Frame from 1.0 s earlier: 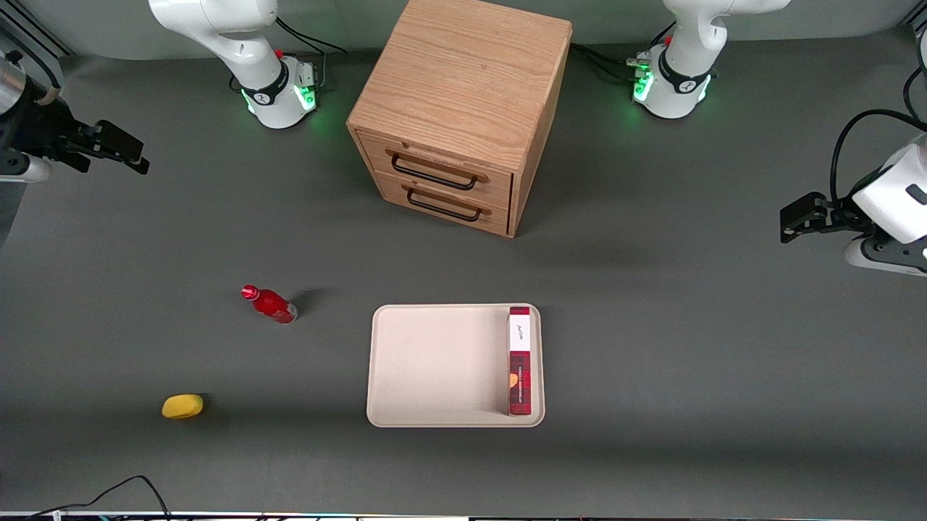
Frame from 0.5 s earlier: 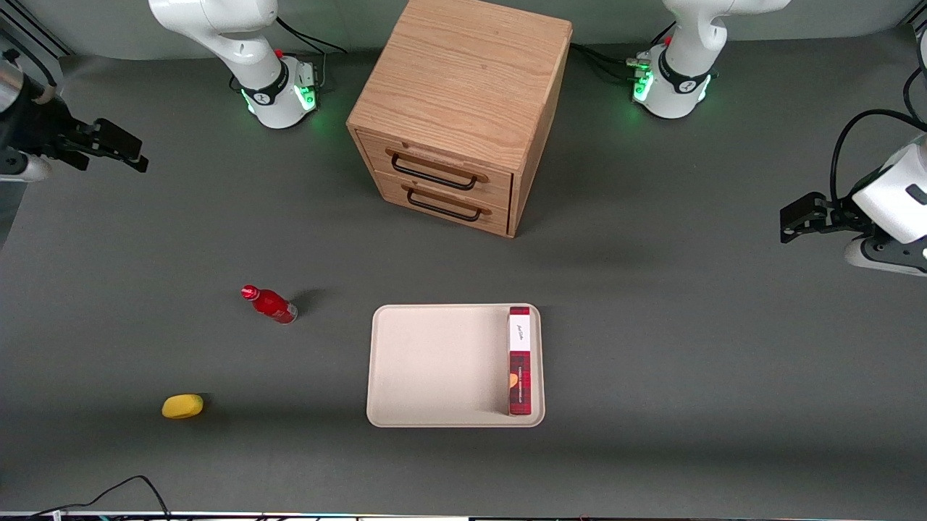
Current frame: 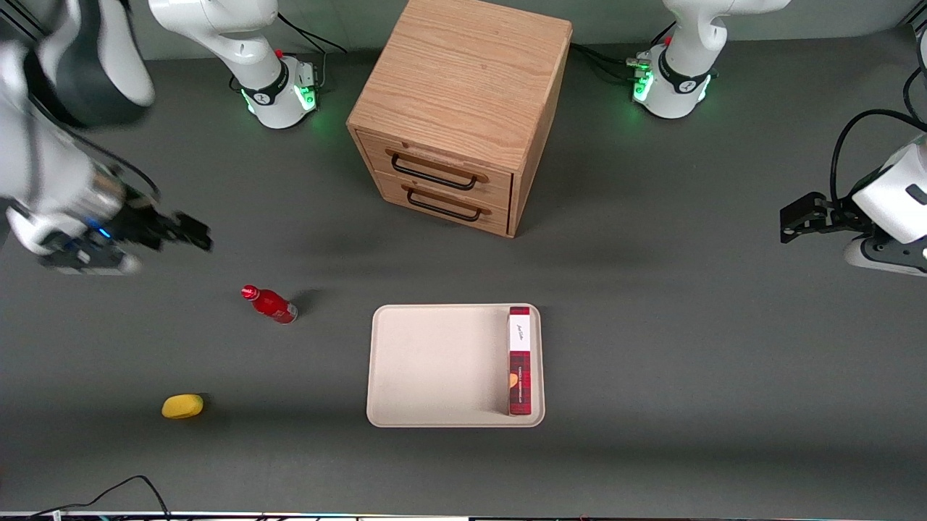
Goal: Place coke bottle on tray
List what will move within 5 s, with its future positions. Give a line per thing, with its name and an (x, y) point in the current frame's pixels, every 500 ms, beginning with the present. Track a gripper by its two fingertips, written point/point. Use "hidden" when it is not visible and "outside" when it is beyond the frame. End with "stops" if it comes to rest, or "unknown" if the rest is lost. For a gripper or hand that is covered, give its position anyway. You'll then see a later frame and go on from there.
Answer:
red coke bottle: (269, 304) (269, 304) (269, 304) (273, 305) (258, 299) (285, 290) (320, 281) (372, 314) (382, 326) (376, 351) (381, 372)
gripper: (165, 248)/(211, 249) (228, 290)/(267, 294) (245, 287)/(274, 291) (254, 291)/(266, 292) (242, 286)/(255, 287) (170, 232)/(187, 232) (286, 251)/(302, 255) (356, 302)/(369, 310) (372, 312)/(384, 319) (366, 331)/(378, 338) (371, 360)/(382, 368)

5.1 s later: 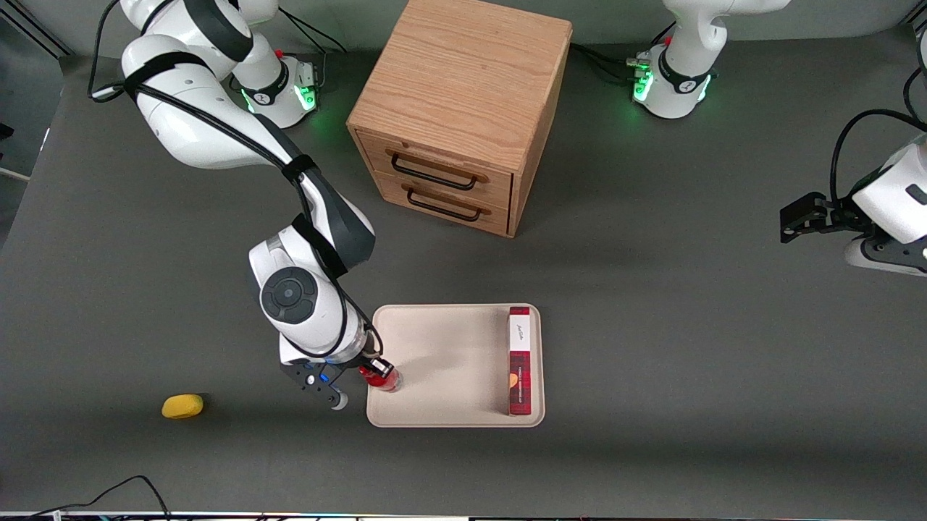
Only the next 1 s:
gripper: (370, 360)/(383, 369) (334, 339)/(374, 362) (124, 170)/(187, 182)

